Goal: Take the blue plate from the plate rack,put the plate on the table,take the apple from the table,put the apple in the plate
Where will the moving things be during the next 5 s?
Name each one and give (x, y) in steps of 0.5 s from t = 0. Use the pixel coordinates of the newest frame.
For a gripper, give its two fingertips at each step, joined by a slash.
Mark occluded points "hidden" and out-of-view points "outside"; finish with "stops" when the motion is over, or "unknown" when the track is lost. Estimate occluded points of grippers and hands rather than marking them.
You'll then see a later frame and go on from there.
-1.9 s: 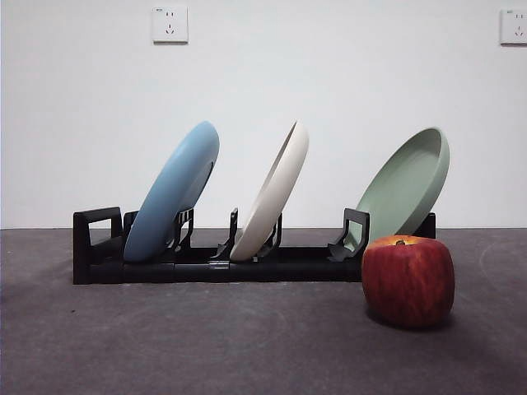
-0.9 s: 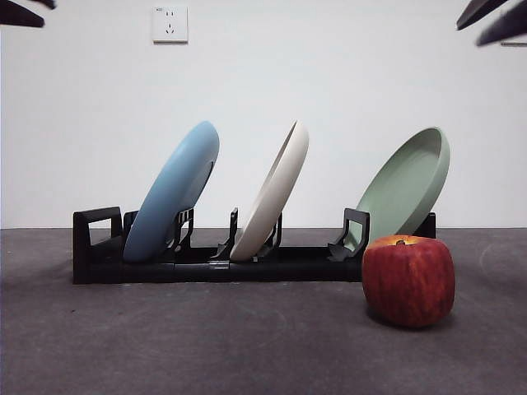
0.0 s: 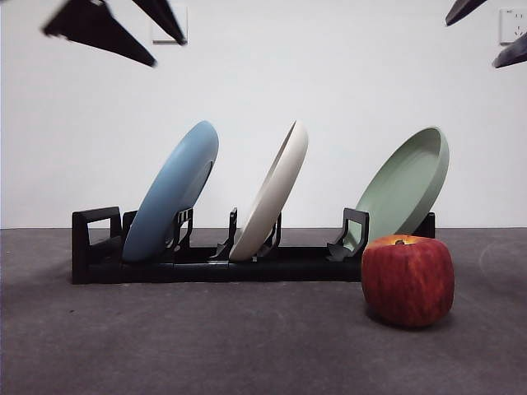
blue plate: (172, 192) (172, 192) (171, 154) (155, 66) (161, 178) (185, 275) (212, 317) stops
red apple: (408, 281) (408, 281) (408, 281) (408, 281) (408, 281) (408, 281) (408, 281) (408, 281) (408, 281) (380, 187) (295, 197)
left gripper: (155, 64)/(184, 44) (184, 145)/(216, 137) (203, 137)/(212, 139) outside outside (249, 283)/(257, 293) (268, 198)/(303, 198) outside outside outside outside
right gripper: (446, 25)/(494, 67) (448, 27)/(495, 68) (449, 29)/(497, 70) (450, 33)/(498, 74) (457, 42)/(506, 83) (463, 51)/(514, 92) (445, 45)/(508, 97) (387, 118)/(468, 153) (361, 260)/(448, 255) (336, 199)/(422, 191) (250, 211)/(335, 203)

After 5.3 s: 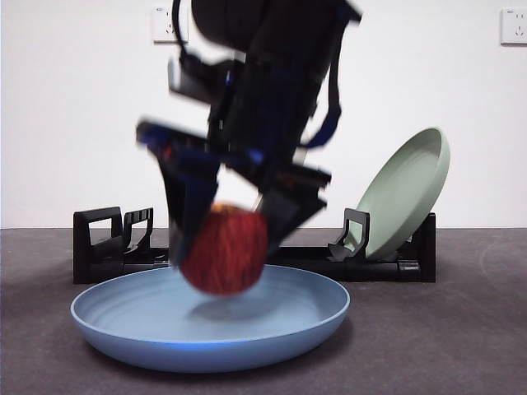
red apple: (224, 249) (221, 278) (215, 278) stops
left gripper: outside outside outside outside (140, 156)/(147, 150) (130, 164)/(138, 157) outside outside outside outside outside
right gripper: (175, 267)/(262, 257) (170, 294)/(264, 283) (207, 92)/(301, 122) outside (444, 145)/(449, 150) (444, 144)/(449, 149) (445, 143)/(450, 148) (445, 143)/(450, 148) (445, 143)/(450, 148) (449, 142)/(454, 147) outside

